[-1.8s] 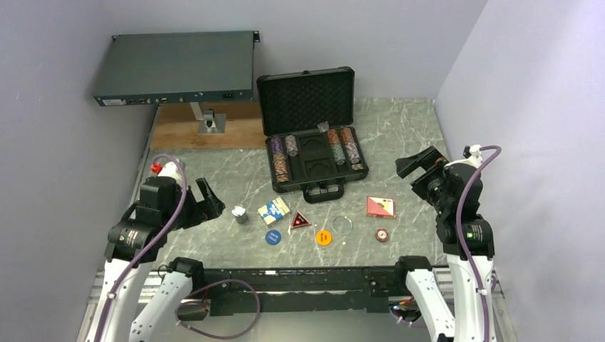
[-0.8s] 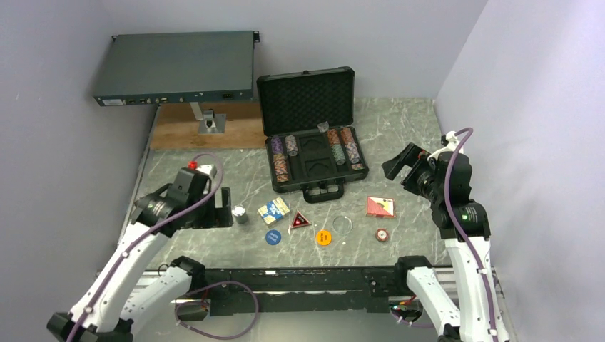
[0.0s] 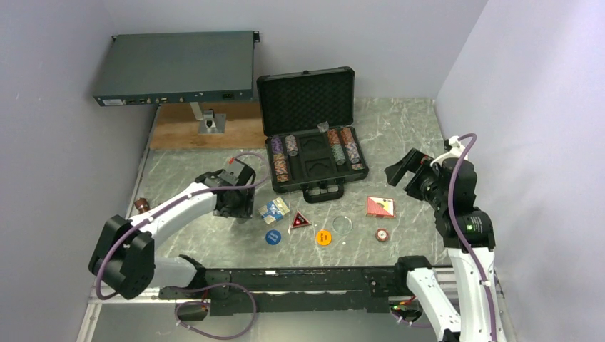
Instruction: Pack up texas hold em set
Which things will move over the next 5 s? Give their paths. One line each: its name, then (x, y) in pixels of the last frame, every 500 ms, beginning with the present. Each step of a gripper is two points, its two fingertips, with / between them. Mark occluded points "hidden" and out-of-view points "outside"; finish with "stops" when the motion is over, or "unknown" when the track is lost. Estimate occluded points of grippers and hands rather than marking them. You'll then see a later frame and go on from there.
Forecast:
stack of grey-green and white poker chips: hidden hidden hidden (259, 197) (269, 193) (283, 191) stops
robot's left gripper: (227, 215)/(247, 217) (233, 214)/(244, 216) (238, 206)/(249, 209) (249, 197)/(260, 199) (263, 199)/(274, 197) (280, 196)/(290, 191) (285, 192)/(294, 185) (284, 188)/(293, 182) (281, 194)/(290, 189) stops
robot's right gripper: (387, 168)/(413, 180) (388, 170)/(415, 181) (381, 169)/(407, 177) (368, 169)/(390, 169) (342, 181)/(362, 171) (305, 200)/(322, 175) (297, 208)/(310, 179) (285, 203)/(298, 178) (284, 196)/(294, 176) (281, 197)/(289, 180) (279, 197)/(283, 188)

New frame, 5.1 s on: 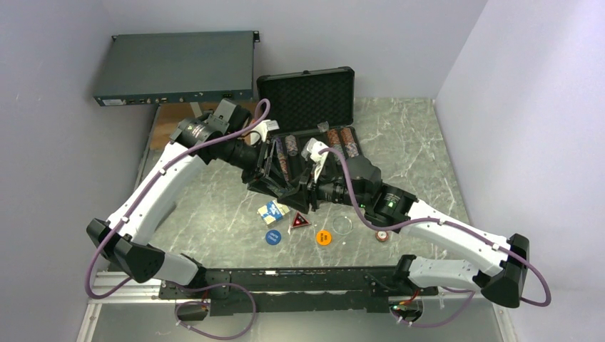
stack of grey-green and white poker chips: (286, 189) (287, 190) (291, 186) hidden (301, 168) (299, 168) (297, 168) (295, 167) stops
robot's left gripper: (281, 195)/(290, 191) (278, 186)/(292, 176) (240, 158)/(252, 146) (215, 173)/(235, 159) (183, 177)/(209, 162) (185, 178)/(211, 164) (190, 175)/(215, 162) (193, 174)/(217, 161) stops
robot's right gripper: (278, 197)/(283, 188) (283, 201)/(289, 190) (288, 191)/(297, 185) (282, 167)/(294, 165) (297, 171)/(308, 169) (294, 171)/(304, 169) (287, 166)/(306, 164) (298, 163)/(304, 162) (302, 179)/(303, 179) (299, 178)/(300, 178) (298, 173)/(298, 173)

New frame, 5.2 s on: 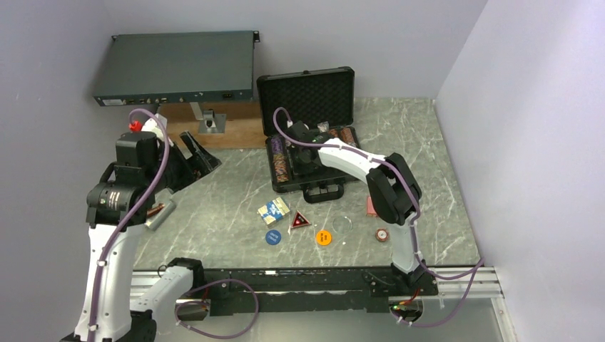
robot's left gripper: (196, 175)/(220, 161) (209, 183)/(234, 173) (233, 217)/(259, 217) (255, 228)/(279, 235) (263, 233)/(282, 239) (261, 236)/(278, 242) (262, 236)/(278, 243) (267, 233)/(283, 241) (270, 234)/(283, 239) (271, 234)/(283, 239) (262, 237)/(274, 243)
robot's right gripper: (298, 173)/(299, 173) (301, 154)/(315, 150) (327, 158)/(352, 153) (346, 167)/(376, 164) (351, 171)/(381, 168) stops

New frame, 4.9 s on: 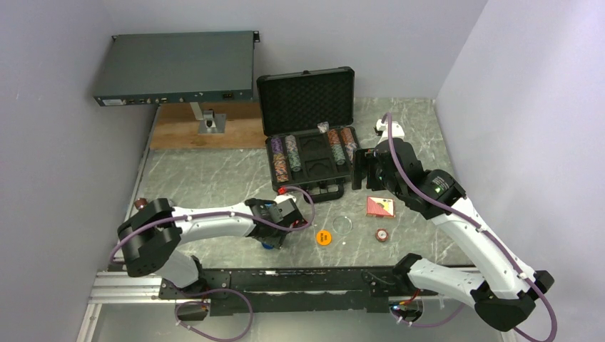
blue small blind button: (268, 243) hidden hidden hidden (307, 156) (311, 152) (314, 148) stops
robot's left gripper: (264, 238)/(276, 243) (266, 221)/(279, 226) (288, 187)/(301, 194) (300, 160)/(313, 164) (302, 151)/(315, 152) (305, 148)/(317, 148) (308, 147)/(319, 146) (309, 145)/(320, 144) (306, 143)/(318, 143) (305, 143)/(325, 143) (302, 132)/(323, 133)
robot's right gripper: (352, 175)/(380, 172) (353, 174)/(381, 172) (365, 151)/(394, 153) (374, 141)/(404, 145) (372, 139)/(402, 143) (370, 140)/(399, 144) stops

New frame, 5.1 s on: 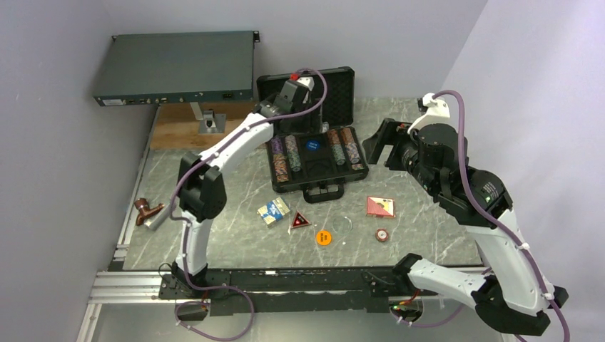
orange big blind button: (323, 238) (323, 238) (323, 238) (323, 238) (323, 238) (323, 238) (323, 238) (323, 238) (323, 238) (322, 239) (315, 226)
robot's left gripper: (300, 128)/(321, 129) (274, 135)/(300, 138) (249, 148)/(277, 152) (229, 192)/(255, 199) (215, 206)/(242, 211) stops
robot's right gripper: (366, 141)/(395, 144) (359, 154)/(390, 158) (347, 181)/(373, 193) (314, 225)/(342, 233) (312, 239)/(337, 242) (310, 233)/(332, 234) (311, 233)/(331, 233) (314, 235)/(333, 236) (315, 236)/(331, 236) (314, 236)/(328, 236) (308, 224)/(322, 224)

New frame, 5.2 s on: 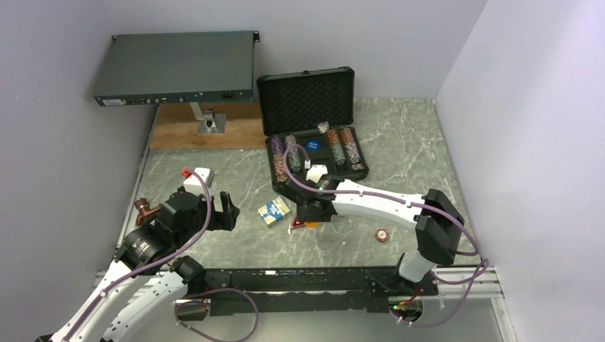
orange big blind button: (313, 221) (321, 177) (323, 164) (326, 162) (327, 163) (323, 165) stops
robot's right gripper: (305, 217)/(319, 217) (316, 171)/(329, 172) (318, 160)/(331, 161) (321, 159)/(334, 160) (322, 161)/(334, 162) (318, 166)/(330, 167) (315, 165)/(327, 166) (315, 167)/(322, 167) (311, 158)/(318, 158) (318, 155)/(320, 155) (322, 159)/(322, 159)

